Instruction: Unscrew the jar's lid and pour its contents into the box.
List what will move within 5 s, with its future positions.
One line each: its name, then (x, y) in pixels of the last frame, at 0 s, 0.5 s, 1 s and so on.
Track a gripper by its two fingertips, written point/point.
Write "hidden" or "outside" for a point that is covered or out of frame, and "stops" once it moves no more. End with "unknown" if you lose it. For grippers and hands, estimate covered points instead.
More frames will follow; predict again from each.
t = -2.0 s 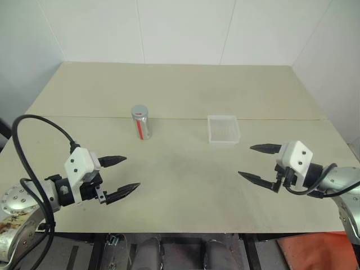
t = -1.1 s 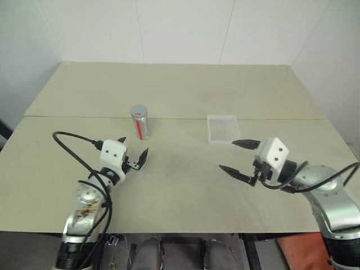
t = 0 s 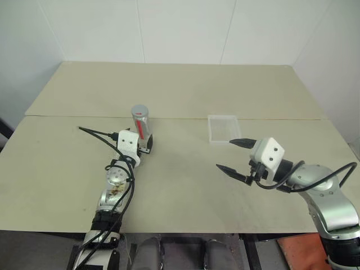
silver jar with red stripe: (142, 124) (142, 124) (142, 124) (143, 123) (152, 118) (179, 126) (192, 129) (193, 130) (194, 130) (193, 130) (192, 134)
round grey lid with red mark: (139, 111) (139, 111) (139, 111) (141, 110) (149, 105) (180, 112) (194, 114) (195, 117) (196, 116) (195, 117) (193, 120)
left gripper: (130, 128)/(152, 134) (132, 127)/(154, 132) (132, 124)/(155, 129) (136, 123)/(155, 127) (144, 120)/(162, 124) (174, 127)/(188, 134) (188, 130)/(200, 140) (189, 132)/(201, 142) (190, 132)/(203, 142) (189, 132)/(203, 143) (188, 135)/(202, 146)
right gripper: (229, 141)/(216, 164) (230, 142)/(217, 165) (231, 143)/(218, 166) (232, 143)/(218, 165) (230, 137)/(215, 160) (215, 115)/(195, 134) (206, 106)/(184, 124) (205, 105)/(183, 121) (201, 106)/(182, 122) (198, 107)/(181, 122) (195, 110)/(181, 127)

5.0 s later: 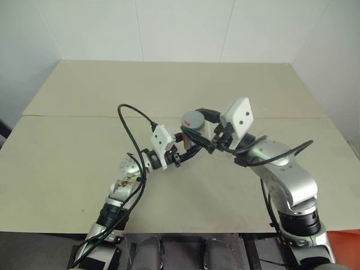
silver jar with red stripe: (192, 134) (194, 142) (196, 144) (197, 144) (196, 144) (197, 145) (199, 147) (198, 145) (197, 144) stops
round grey lid with red mark: (193, 120) (195, 129) (198, 132) (200, 132) (198, 132) (199, 133) (201, 135) (200, 133) (199, 132) stops
left gripper: (188, 135)/(202, 146) (190, 142)/(204, 155) (192, 145)/(205, 158) (193, 145)/(205, 159) (191, 145)/(203, 159) (192, 146)/(204, 161) (194, 147)/(207, 162) (193, 145)/(206, 158) (192, 144)/(205, 157) stops
right gripper: (195, 110)/(181, 127) (192, 118)/(183, 138) (190, 122)/(188, 144) (189, 124)/(192, 146) (185, 124)/(191, 146) (190, 119)/(196, 146) (201, 110)/(199, 142) (205, 107)/(188, 135) (204, 111)/(184, 134) (201, 114)/(183, 134) (199, 116)/(183, 134)

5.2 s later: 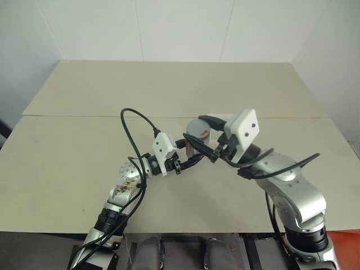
silver jar with red stripe: (197, 141) (197, 145) (199, 147) (199, 146) (196, 145) (196, 145) (196, 146) (199, 149) stops
round grey lid with red mark: (198, 129) (198, 134) (202, 136) (201, 135) (198, 133) (197, 133) (198, 134) (201, 137) stops
left gripper: (191, 141)/(205, 154) (192, 145)/(205, 159) (194, 147)/(207, 161) (194, 146)/(206, 161) (192, 145)/(204, 160) (192, 145)/(205, 160) (192, 147)/(205, 161) (195, 149)/(208, 164) stops
right gripper: (198, 117)/(183, 134) (194, 122)/(184, 141) (193, 124)/(190, 147) (190, 125)/(193, 148) (185, 125)/(192, 147) (182, 122)/(192, 148) (187, 115)/(198, 146) (190, 117)/(200, 150) (190, 119)/(199, 152) (191, 118)/(198, 150) (201, 112)/(206, 144)

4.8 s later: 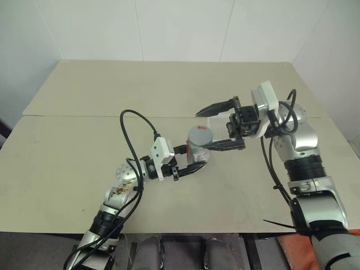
right gripper: (195, 115)/(201, 147) (209, 107)/(213, 139) (201, 113)/(207, 148) (187, 119)/(192, 152) (194, 117)/(199, 149) (204, 118)/(207, 150) (213, 121)/(216, 153) (208, 116)/(206, 148) (202, 120)/(201, 152) (200, 121)/(199, 152) (199, 124)/(199, 150)

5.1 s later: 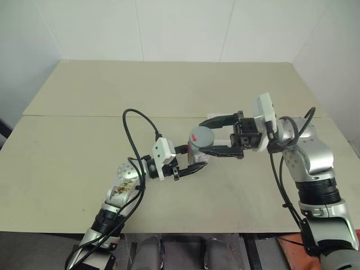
silver jar with red stripe: (199, 147) (199, 147) (199, 147) (200, 150) (198, 148) (191, 140) (186, 137) (183, 125) (194, 109) (209, 105) (220, 105)
round grey lid with red mark: (201, 137) (201, 137) (202, 136) (208, 129) (241, 124) (267, 169) (268, 175) (271, 177) stops
left gripper: (195, 148)/(208, 163) (194, 148)/(207, 163) (195, 147)/(208, 162) (196, 150)/(208, 165) (193, 148)/(205, 163) (186, 141)/(198, 154) (181, 138)/(193, 151) (177, 127)/(188, 137) (188, 109)/(193, 119) (204, 100)/(207, 101) (214, 102)/(218, 88)
right gripper: (199, 125)/(199, 150) (199, 126)/(199, 150) (198, 125)/(200, 148) (206, 119)/(204, 140) (241, 117)/(233, 133) (274, 166)/(260, 172) (294, 169)/(273, 182) (274, 141)/(253, 155) (270, 143)/(249, 156) (270, 151)/(248, 162) (270, 156)/(247, 166)

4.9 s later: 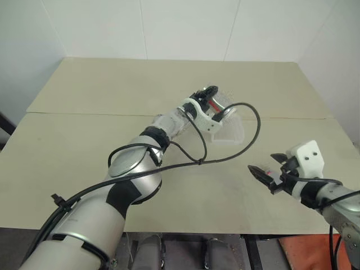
silver jar with red stripe: (221, 105) (217, 105) (213, 97) (187, 92) (170, 104) (163, 113) (161, 121) stops
small dark pellet: hidden (223, 137) (233, 138) (231, 137) stops
left gripper: (214, 102)/(218, 87) (214, 104)/(222, 92) (208, 96)/(208, 82) (180, 96)/(194, 98) (163, 107)/(180, 112) (157, 115)/(174, 120) (155, 123)/(172, 128) (152, 124)/(171, 130) (141, 135)/(162, 143) (129, 152)/(146, 168) (128, 156)/(142, 179)
right gripper: (270, 155)/(247, 165) (270, 157)/(247, 168) (271, 157)/(247, 168) (269, 156)/(246, 166) (262, 153)/(241, 164) (260, 152)/(239, 163) (258, 151)/(237, 163) (257, 149)/(237, 161) (254, 149)/(235, 162) (259, 152)/(243, 171) (274, 154)/(262, 178)

